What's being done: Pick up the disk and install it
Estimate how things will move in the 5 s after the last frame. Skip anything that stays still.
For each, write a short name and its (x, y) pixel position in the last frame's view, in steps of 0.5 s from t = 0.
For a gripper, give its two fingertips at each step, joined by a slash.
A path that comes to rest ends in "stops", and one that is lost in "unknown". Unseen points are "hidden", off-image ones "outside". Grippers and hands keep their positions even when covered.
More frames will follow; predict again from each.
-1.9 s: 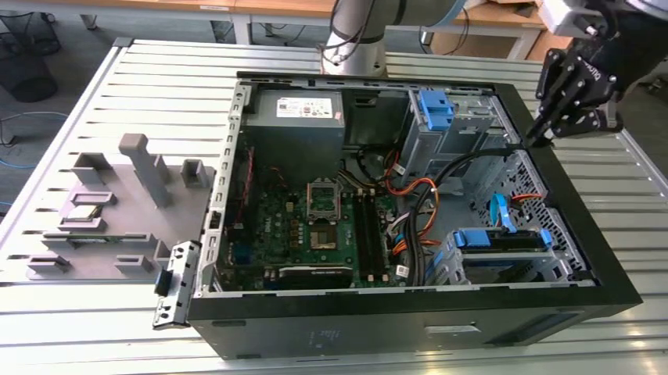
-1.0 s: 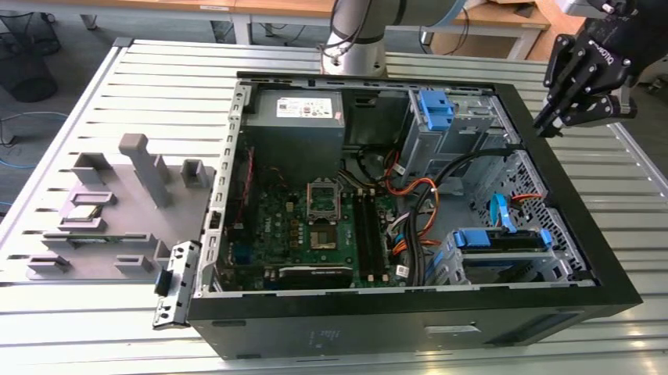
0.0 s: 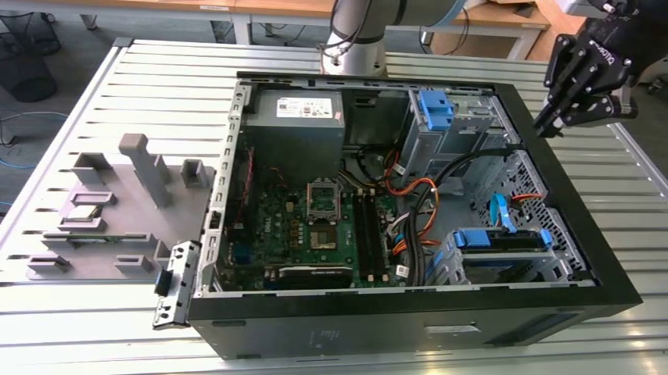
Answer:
gripper: (543, 125)/(547, 134) (544, 128)/(549, 136) (552, 140)/(557, 148) (554, 142)/(558, 151) (554, 142)/(558, 151) (556, 145)/(560, 154) (559, 151)/(564, 161) (563, 157)/(568, 167) (566, 162)/(571, 172) stops

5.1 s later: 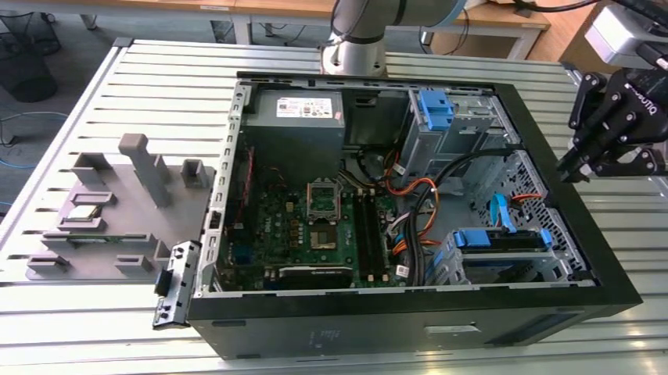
gripper: (567, 168)/(572, 178) (570, 180)/(575, 190) (585, 164)/(591, 174) (585, 164)/(591, 174) (584, 165)/(591, 175) (585, 165)/(591, 175) (585, 165)/(591, 175) (583, 166)/(589, 176) (581, 167)/(587, 177) stops

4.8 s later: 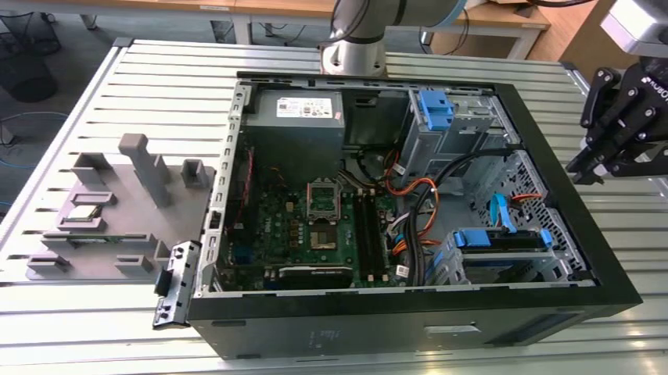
gripper: (579, 169)/(585, 179) (575, 174)/(581, 184) (572, 177)/(578, 187) (570, 178)/(576, 188) (566, 181)/(572, 191) (564, 184)/(569, 194) (562, 186)/(567, 196) stops

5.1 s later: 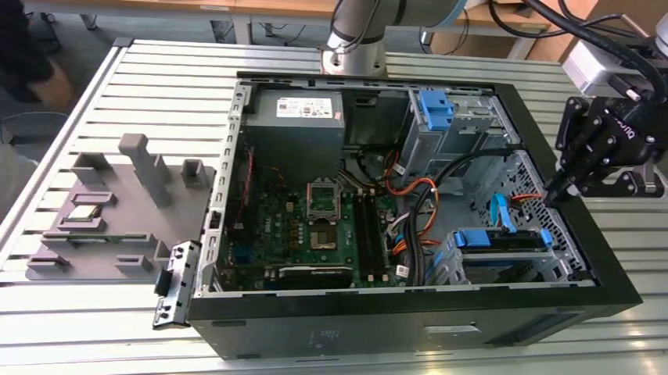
gripper: (557, 188)/(562, 198) (557, 189)/(562, 199) (556, 190)/(561, 199) (556, 191)/(561, 201) (555, 191)/(560, 201) (552, 191)/(557, 201) (548, 191)/(553, 201) (542, 191)/(547, 201) (540, 193)/(545, 202) (540, 195)/(545, 205) (540, 199)/(545, 208)

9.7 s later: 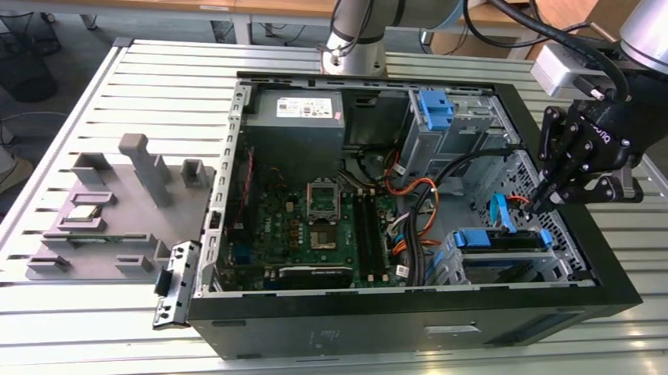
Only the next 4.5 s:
gripper: (543, 202)/(546, 207) (542, 203)/(545, 208) (542, 205)/(545, 210) (543, 207)/(545, 212) (544, 213)/(547, 218) (546, 217)/(549, 222) (547, 217)/(550, 223) (543, 218)/(545, 223) stops

